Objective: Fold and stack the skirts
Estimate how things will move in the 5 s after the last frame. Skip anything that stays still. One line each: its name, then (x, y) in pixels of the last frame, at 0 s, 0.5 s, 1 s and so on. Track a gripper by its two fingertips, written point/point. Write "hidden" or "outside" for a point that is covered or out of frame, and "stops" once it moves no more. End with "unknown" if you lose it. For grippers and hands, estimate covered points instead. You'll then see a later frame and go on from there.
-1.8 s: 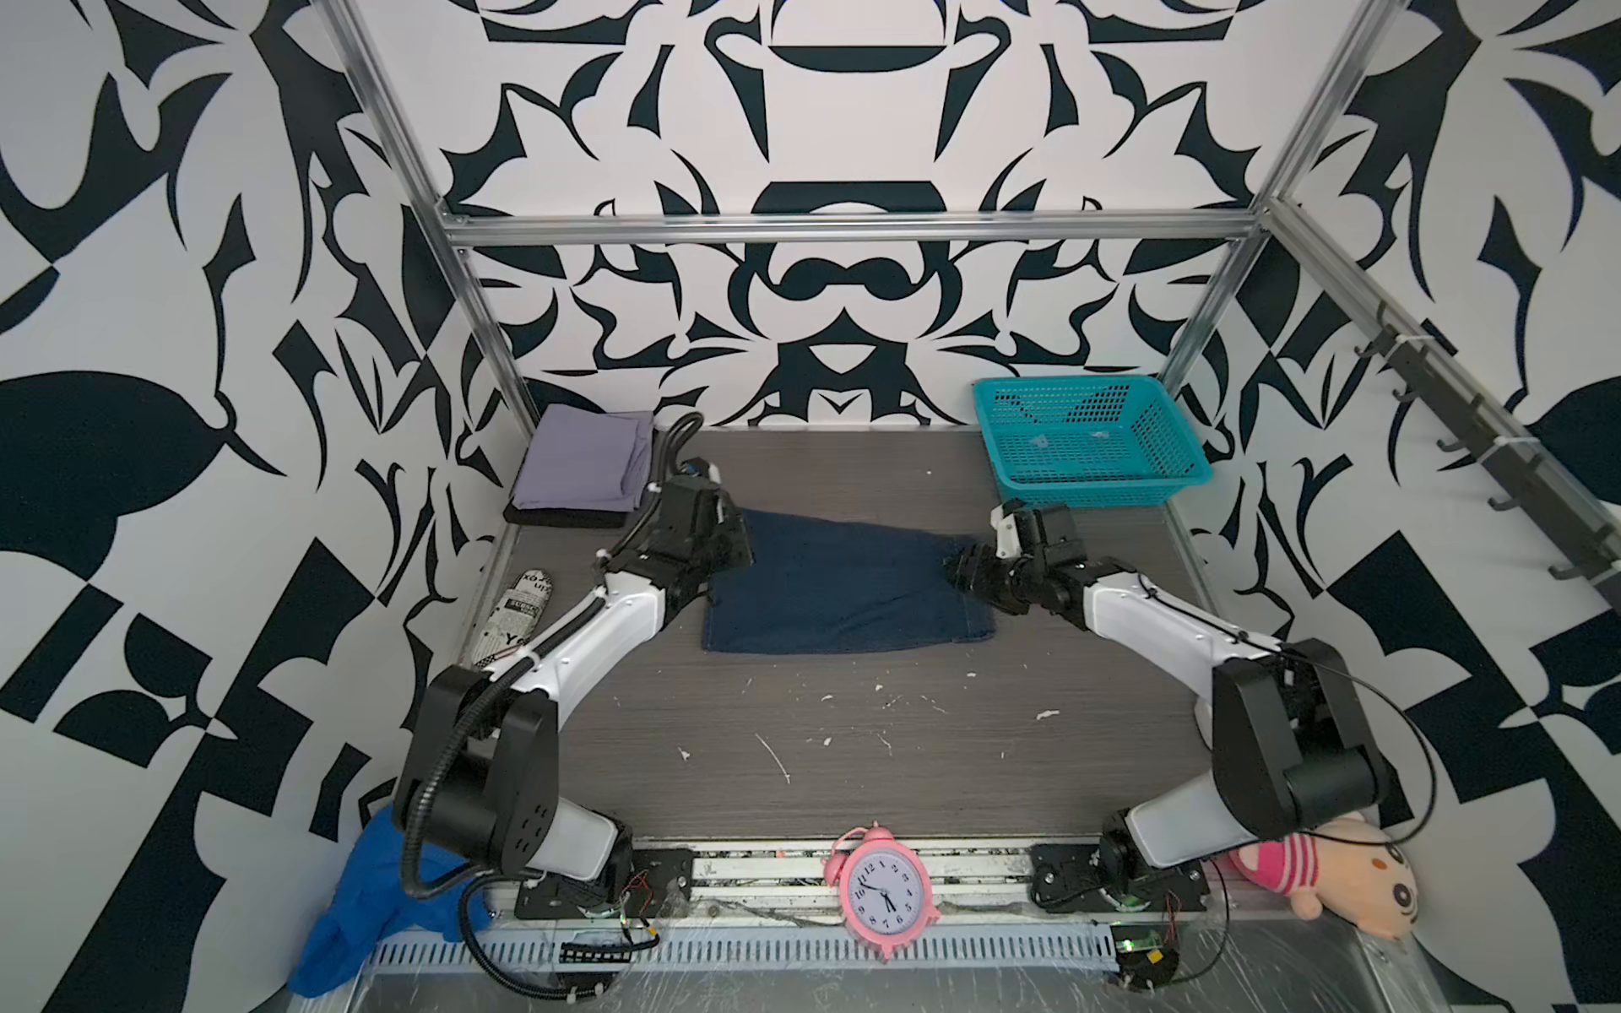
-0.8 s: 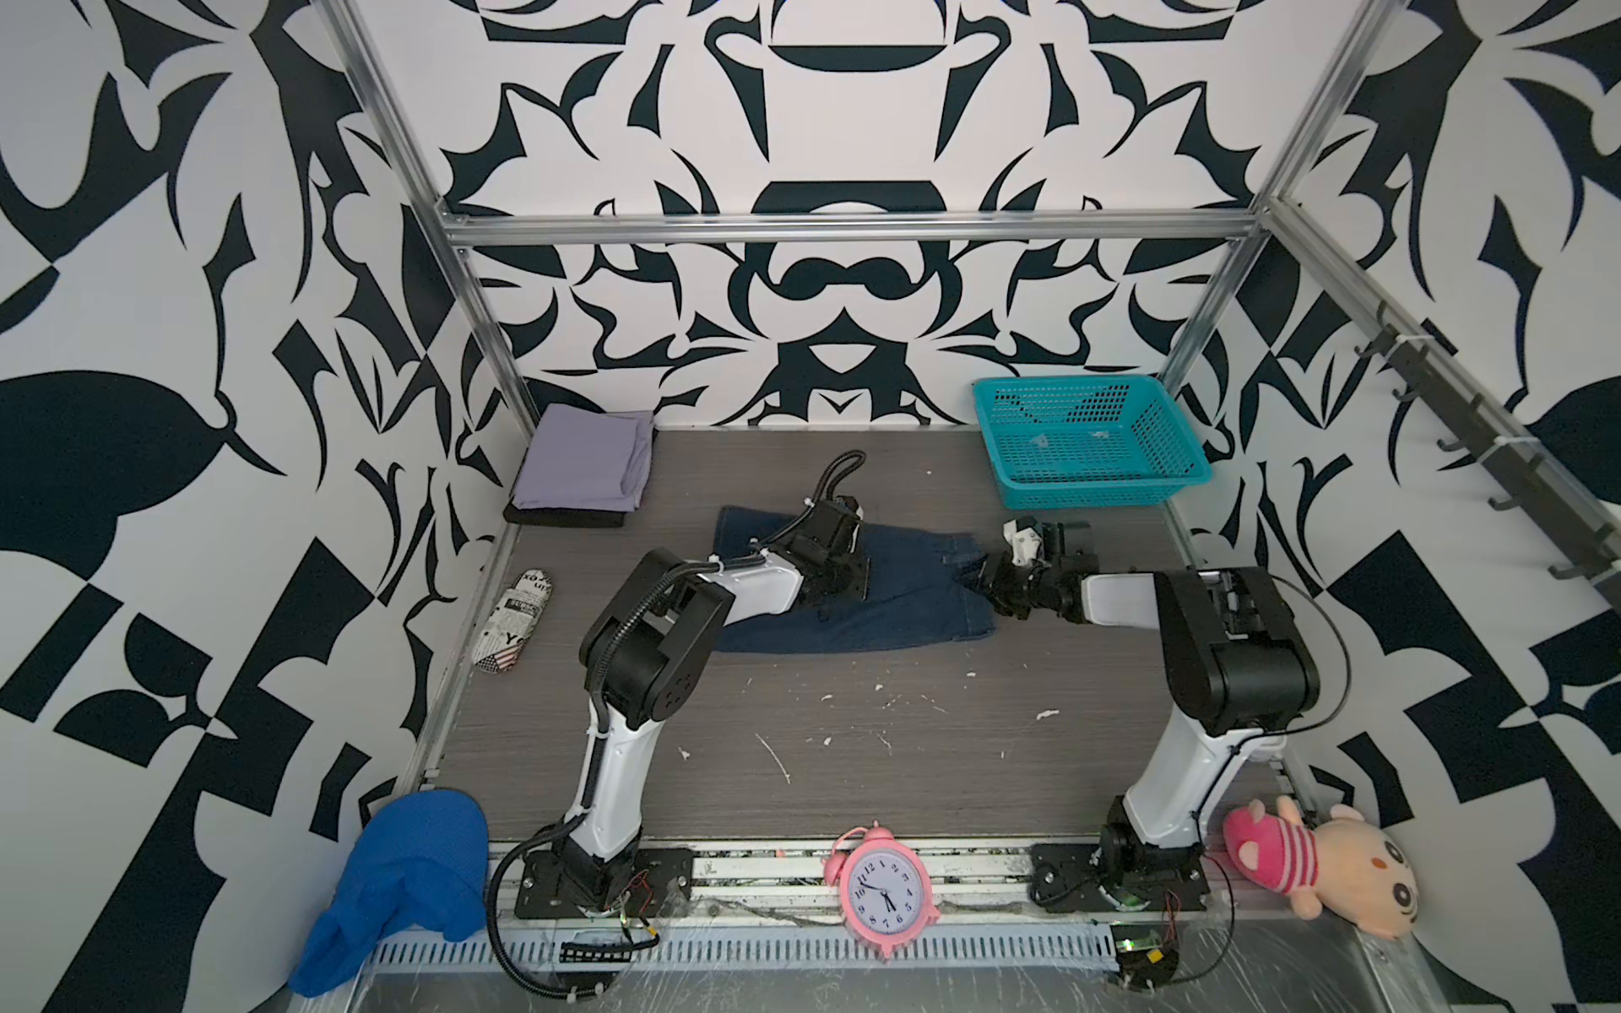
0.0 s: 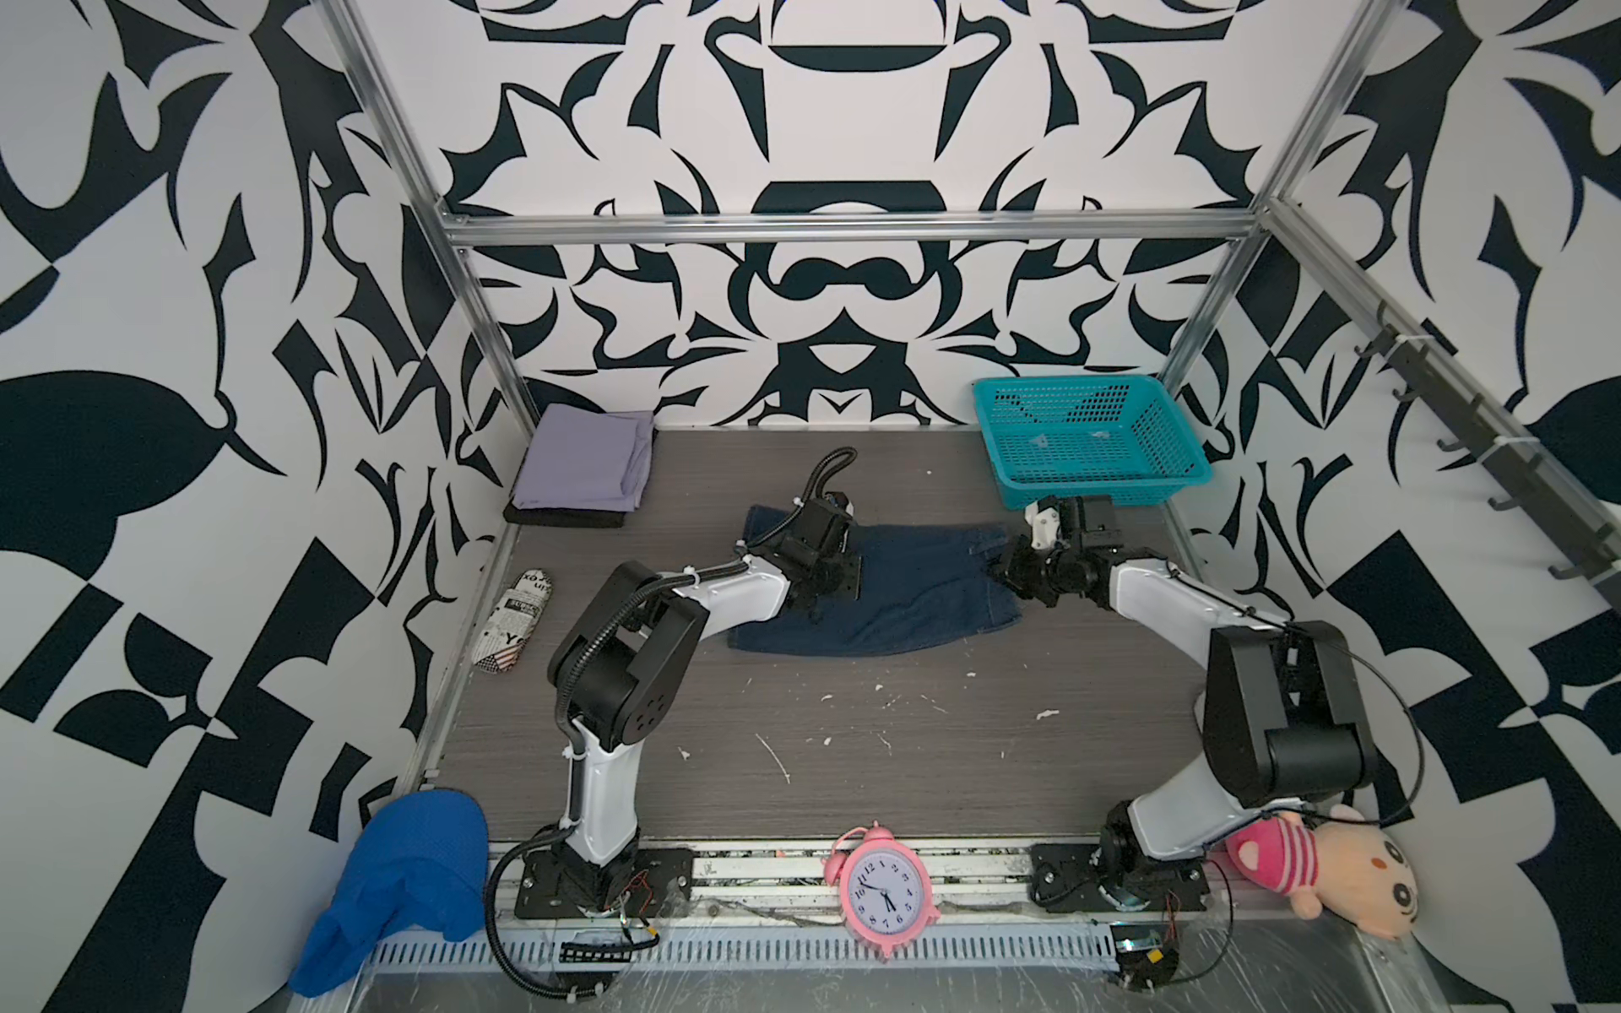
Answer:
robot's left gripper: (843, 567)/(862, 570) (851, 581)/(869, 583) (853, 577)/(871, 579) (892, 590)/(904, 592) (906, 588)/(916, 589) (885, 542)/(907, 545) (765, 583)/(797, 574) (784, 596)/(800, 591) (798, 591)/(802, 590) (797, 591)/(802, 590) (775, 566)/(787, 564)
robot's right gripper: (986, 570)/(987, 571) (991, 547)/(993, 547) (957, 545)/(958, 545) (960, 535)/(961, 536) (953, 521)/(954, 521) (963, 511)/(965, 511) (955, 510)/(956, 510) (914, 527)/(915, 527) (867, 544)/(869, 544) (831, 545)/(846, 547) (812, 529)/(823, 534)

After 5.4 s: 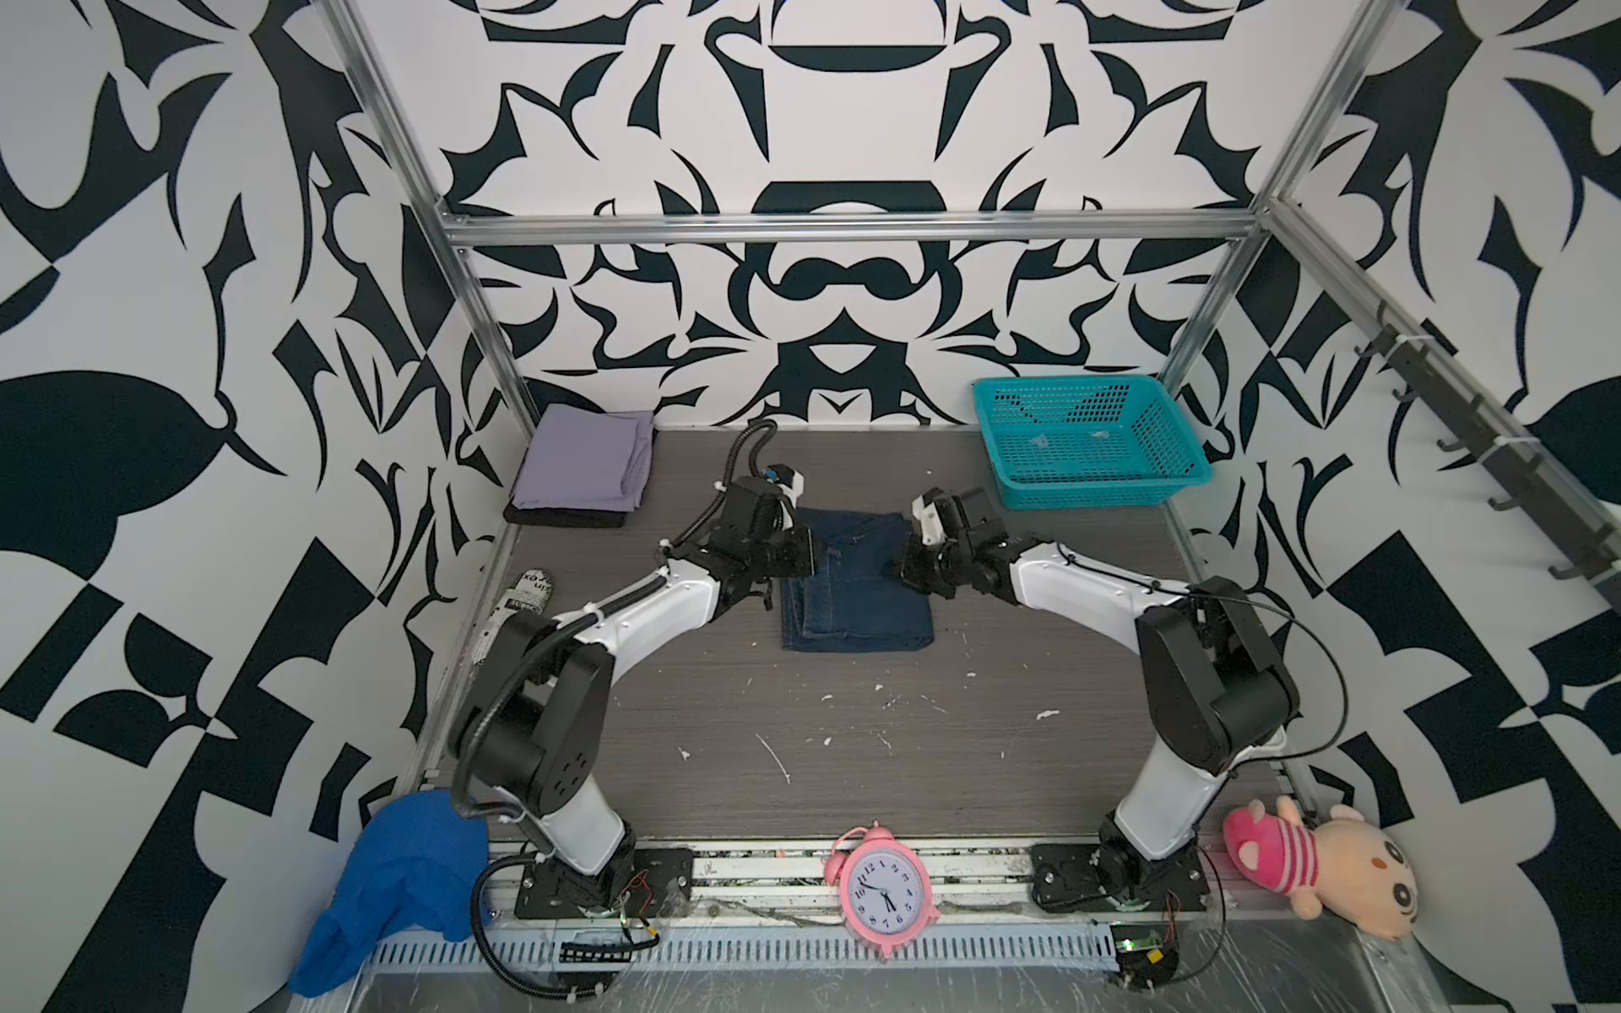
dark blue denim skirt: (856, 582) (856, 582) (856, 582) (856, 582) (856, 582) (856, 582) (855, 582) (843, 571) (807, 542) (770, 513) (691, 456)
robot's left gripper: (818, 542)/(826, 542) (830, 605)/(837, 604) (833, 526)/(842, 526) (807, 547)/(822, 546) (695, 554)/(747, 539) (723, 616)/(768, 596) (776, 604)/(816, 590) (808, 592)/(826, 584) (809, 590)/(815, 588) (750, 502)/(758, 504) (682, 431)/(690, 435)
robot's right gripper: (882, 569)/(882, 569) (890, 608)/(891, 609) (878, 508)/(881, 510) (879, 530)/(887, 534) (898, 551)/(944, 564) (904, 603)/(949, 617) (892, 592)/(921, 603) (887, 586)/(911, 597) (891, 589)/(922, 601) (850, 551)/(886, 550) (831, 541)/(866, 541)

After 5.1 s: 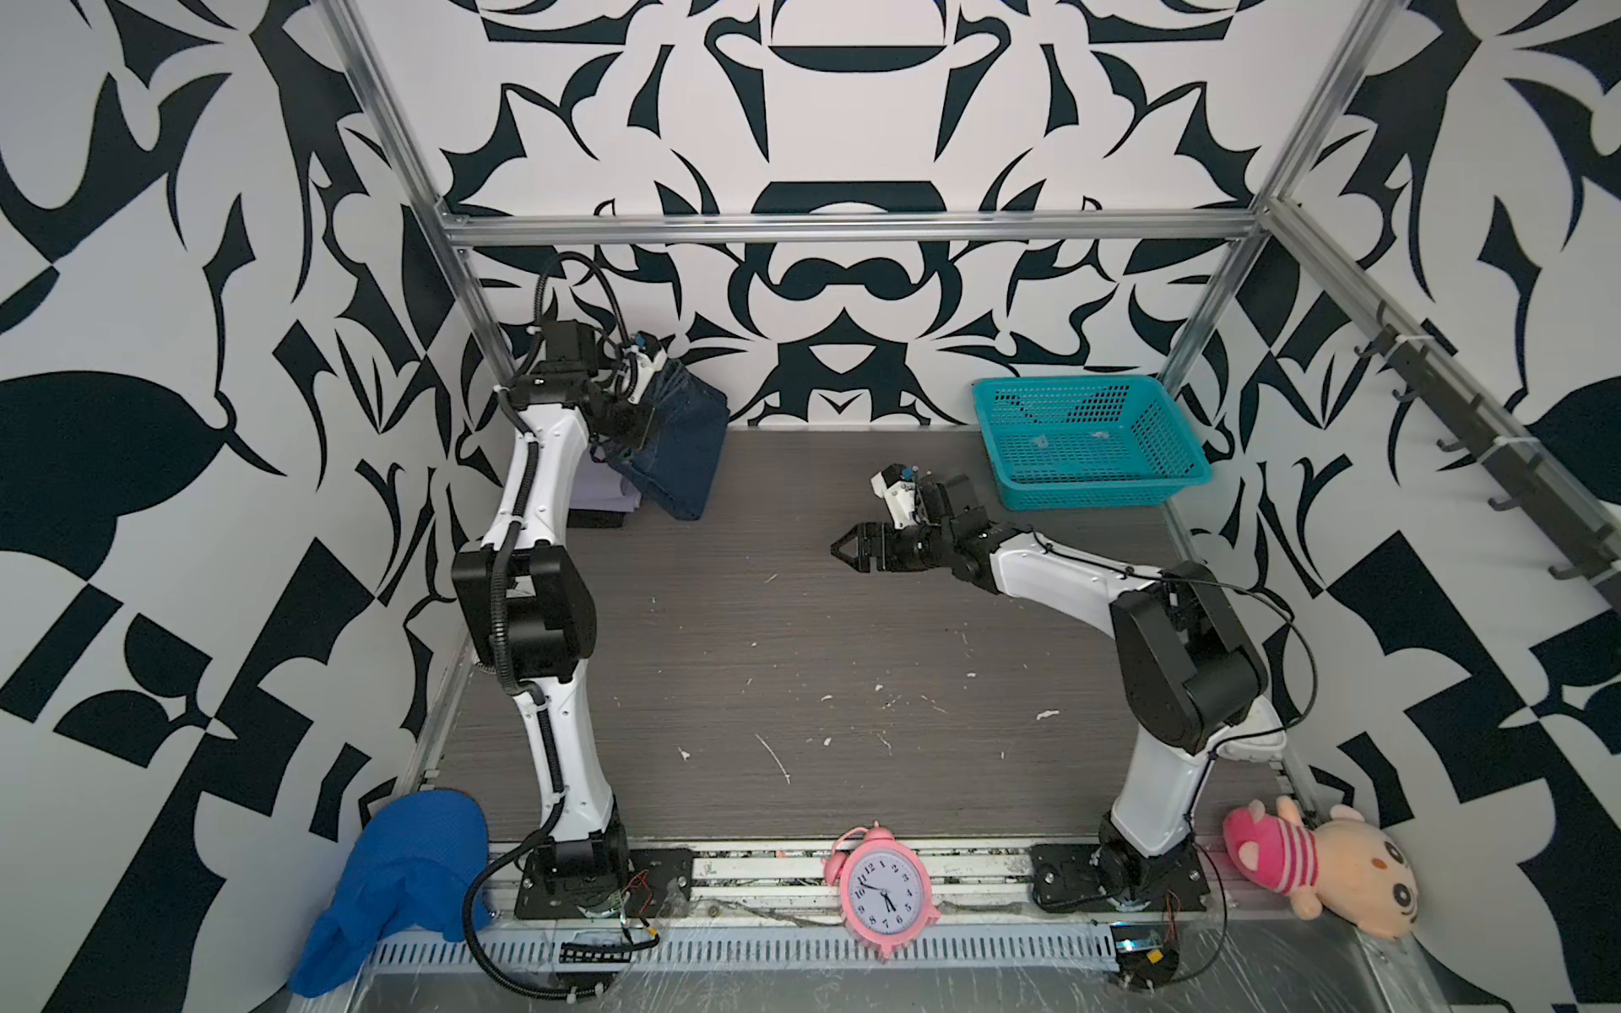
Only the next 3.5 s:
dark blue denim skirt: (669, 441) (626, 423) (595, 419) (585, 441) (572, 458) stops
robot's left gripper: (654, 418)/(662, 422) (606, 405)/(614, 407) (573, 400)/(581, 403) (547, 426)/(571, 431) (476, 368)/(539, 380) (591, 406)/(664, 412) (583, 583)/(650, 571) (561, 603)/(625, 585)
robot's right gripper: (834, 550)/(869, 550) (833, 547)/(869, 546) (825, 552)/(863, 550) (814, 555)/(852, 552) (805, 545)/(843, 540) (926, 512)/(989, 500) (1045, 581)/(1116, 586) (1033, 600)/(1096, 604)

